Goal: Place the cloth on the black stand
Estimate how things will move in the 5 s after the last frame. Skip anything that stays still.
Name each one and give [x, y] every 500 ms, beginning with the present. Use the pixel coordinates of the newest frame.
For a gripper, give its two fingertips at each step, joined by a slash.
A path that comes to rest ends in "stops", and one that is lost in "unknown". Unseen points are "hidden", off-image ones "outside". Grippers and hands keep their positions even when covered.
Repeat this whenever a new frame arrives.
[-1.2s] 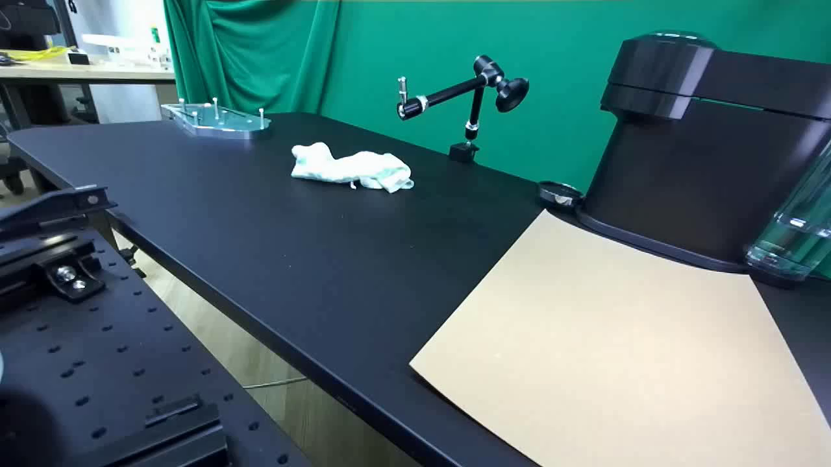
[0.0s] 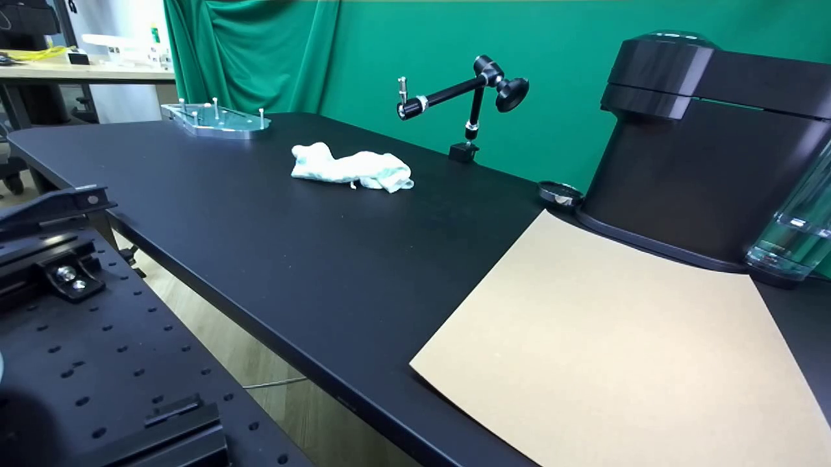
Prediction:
white patterned cloth: [352, 167] [352, 167] [352, 167] [352, 167] [352, 167] [352, 167] [352, 167] [355, 165] [362, 155] [370, 144] [388, 119]
gripper: outside outside [371, 58]/[321, 52] [360, 88]/[311, 79] [346, 119]/[295, 111] [342, 142]/[292, 137] [336, 160]/[294, 156] [328, 164]/[311, 163] [354, 146]/[353, 146] [371, 98]/[370, 98] [402, 55]/[401, 55]

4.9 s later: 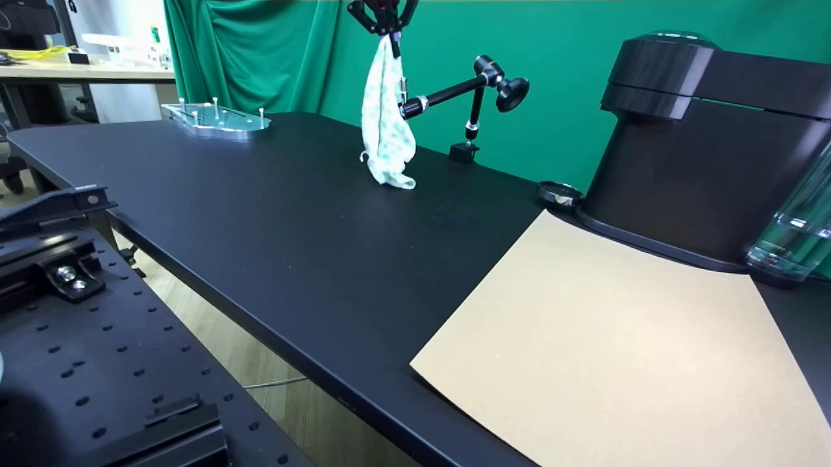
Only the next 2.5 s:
white patterned cloth: [387, 121] [399, 112] [415, 106] [422, 119] stops
gripper: [396, 58]/[395, 58] [435, 50]/[434, 50] [465, 53]/[464, 53] [472, 73]/[464, 75] [464, 77]/[430, 83] [445, 70]/[385, 72]

